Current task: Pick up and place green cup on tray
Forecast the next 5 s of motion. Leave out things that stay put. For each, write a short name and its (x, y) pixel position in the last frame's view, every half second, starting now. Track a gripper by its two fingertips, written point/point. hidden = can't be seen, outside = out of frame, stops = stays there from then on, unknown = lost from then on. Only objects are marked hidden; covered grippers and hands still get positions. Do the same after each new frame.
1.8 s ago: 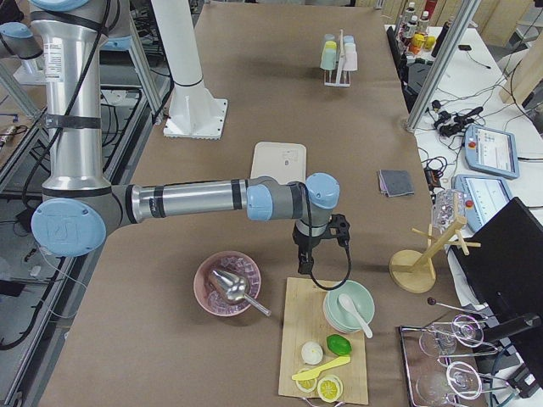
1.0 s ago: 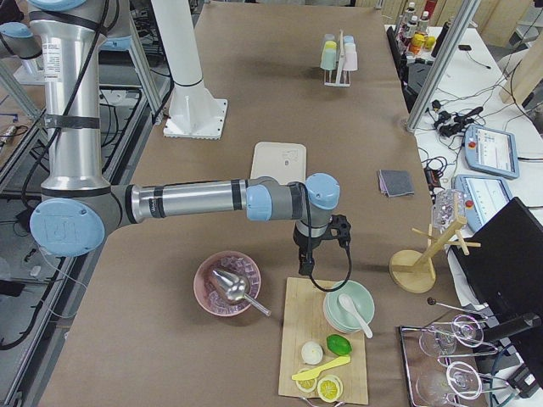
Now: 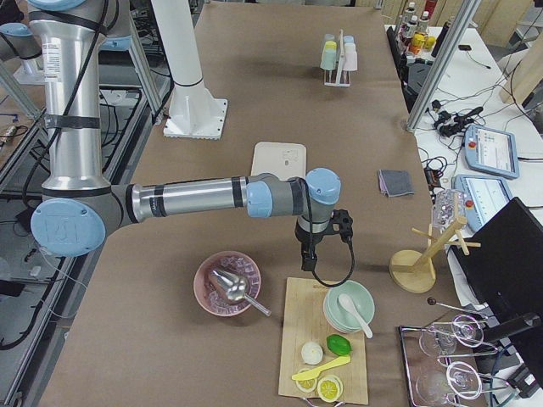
robot's left gripper: outside outside outside outside outside (307, 8)/(306, 16) (301, 32)/(295, 40) (307, 48)/(292, 59) (311, 49)/(298, 56) (311, 52)/(301, 51) (311, 57)/(304, 51)
robot's right gripper: (301, 241)/(305, 268) (301, 242)/(304, 268) (300, 242)/(303, 269) (301, 240)/(304, 266) (303, 214)/(303, 240) (297, 190)/(297, 213) (289, 186)/(289, 207) (286, 193)/(286, 214) (286, 195)/(286, 210) stops

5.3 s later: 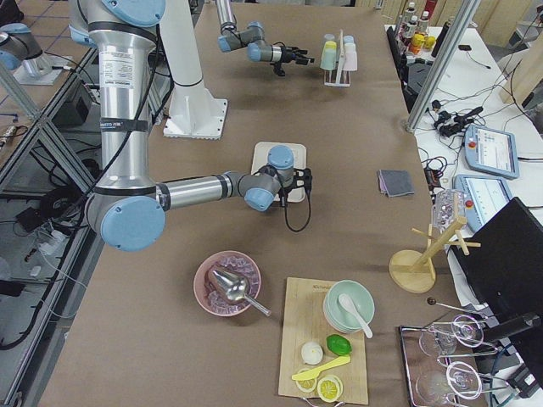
cream rectangular tray: (278, 171) (278, 171) (277, 170) (276, 170) (275, 170) (281, 159) (291, 142) (297, 127) (301, 114) stops
pale green cup: (328, 59) (328, 59) (328, 59) (329, 59) (329, 59) (330, 59) (331, 58) (334, 55) (336, 51) (336, 45) (335, 39)
robot's left gripper: (312, 62)/(305, 55) (317, 65)/(310, 58) (324, 68)/(317, 60) (328, 66)/(320, 58) (331, 64)/(323, 56) (333, 64)/(325, 57) (335, 63)/(327, 56) (339, 57)/(333, 52) (341, 54)/(336, 48) (341, 51)/(336, 45) (340, 45)/(335, 39)
robot's right gripper: (284, 197)/(284, 203) (284, 199)/(284, 201) (284, 200)/(284, 202) (284, 201)/(284, 202) (284, 200)/(284, 201) (286, 192)/(286, 193) (299, 166)/(299, 167) (303, 145)/(303, 145) (309, 133)/(309, 133) (310, 129)/(310, 129) (306, 129)/(306, 130)

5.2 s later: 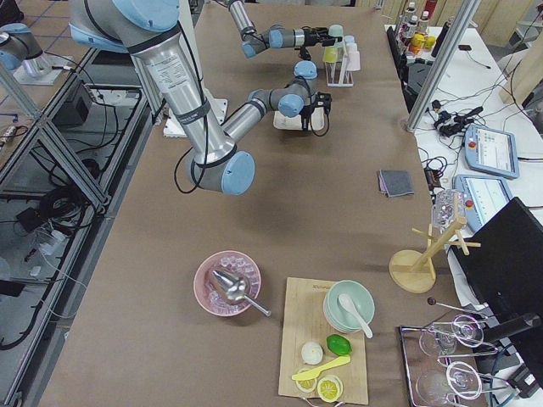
pale green cup: (335, 36) (335, 26) (339, 15) (341, 18) (340, 27) (336, 37) (331, 45) (327, 54) (323, 66) (319, 79) (310, 91)
robot's left gripper: (340, 41)/(335, 35) (340, 29)/(335, 24) (344, 16)/(340, 13) (346, 18)/(343, 19) (346, 26)/(342, 33) (342, 35)/(335, 48) (337, 46)/(328, 58) (332, 56)/(321, 65) (330, 70)/(319, 74) (325, 86)/(314, 89) (313, 99)/(301, 100)
robot's right gripper: (305, 130)/(305, 131) (304, 134)/(304, 134) (303, 137)/(303, 138) (303, 139)/(303, 140) (302, 141)/(302, 142) (303, 141)/(303, 143) (305, 136)/(304, 148) (314, 147)/(313, 163) (318, 177)/(318, 196) (301, 218)/(304, 240) (284, 252)/(287, 278)

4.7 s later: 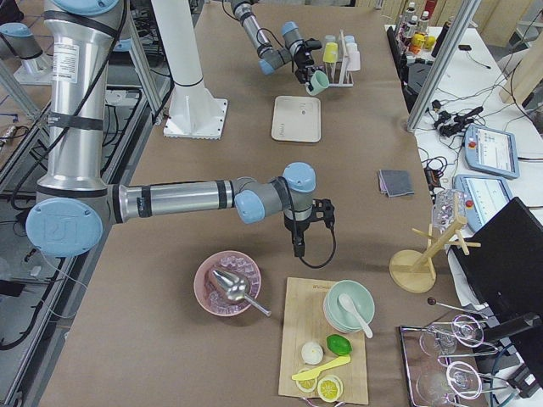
pale green cup: (317, 82) (306, 95) (301, 101) (297, 105) (296, 107) (297, 108) (297, 111) (297, 114) (297, 116) stops
robot's left gripper: (322, 91)/(310, 93) (310, 103)/(298, 104) (304, 109)/(292, 111) (299, 113)/(287, 114) (299, 115)/(287, 117) (302, 115)/(289, 118) (302, 114)/(289, 117) (302, 114)/(289, 117) (303, 114)/(287, 118) (304, 112)/(286, 116) (304, 100)/(286, 103)
robot's right gripper: (295, 231)/(298, 254) (281, 259)/(283, 287) (275, 270)/(273, 300) (277, 269)/(275, 299) stops

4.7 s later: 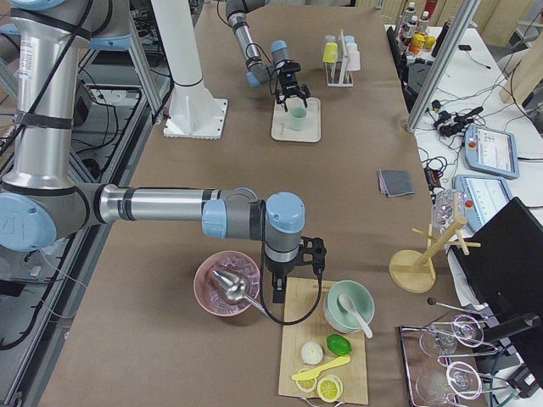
robot's left gripper: (304, 109)/(286, 113) (305, 97)/(287, 100) (324, 74)/(308, 84) (360, 35)/(351, 50) (357, 17)/(355, 30) (341, 14)/(341, 23) (325, 13)/(327, 21) (315, 5)/(317, 12) outside/(311, 5) stops

